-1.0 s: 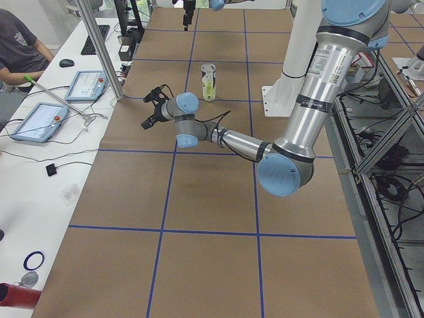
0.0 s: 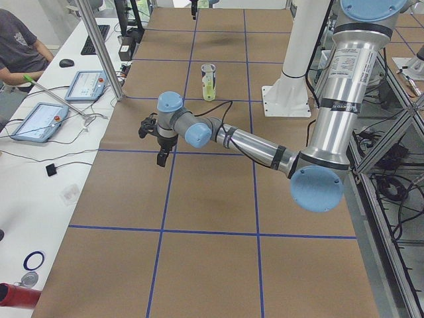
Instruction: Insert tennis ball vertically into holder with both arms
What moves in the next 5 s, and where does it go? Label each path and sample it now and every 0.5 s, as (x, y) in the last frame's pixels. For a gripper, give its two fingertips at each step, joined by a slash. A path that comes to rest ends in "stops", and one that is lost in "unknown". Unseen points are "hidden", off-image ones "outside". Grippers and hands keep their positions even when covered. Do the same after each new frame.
robot's left gripper: (162, 165)/(169, 150) (173, 173)/(178, 156) (167, 184)/(170, 165) (170, 204)/(173, 185) (178, 207)/(180, 187) (181, 210)/(184, 189) (181, 219)/(183, 196) (180, 222)/(180, 198) (182, 219)/(183, 195) (180, 214)/(182, 191) (181, 216)/(183, 193)
robot's right gripper: (195, 21)/(196, 14) (199, 10)/(200, 4) (203, 11)/(203, 6) stops

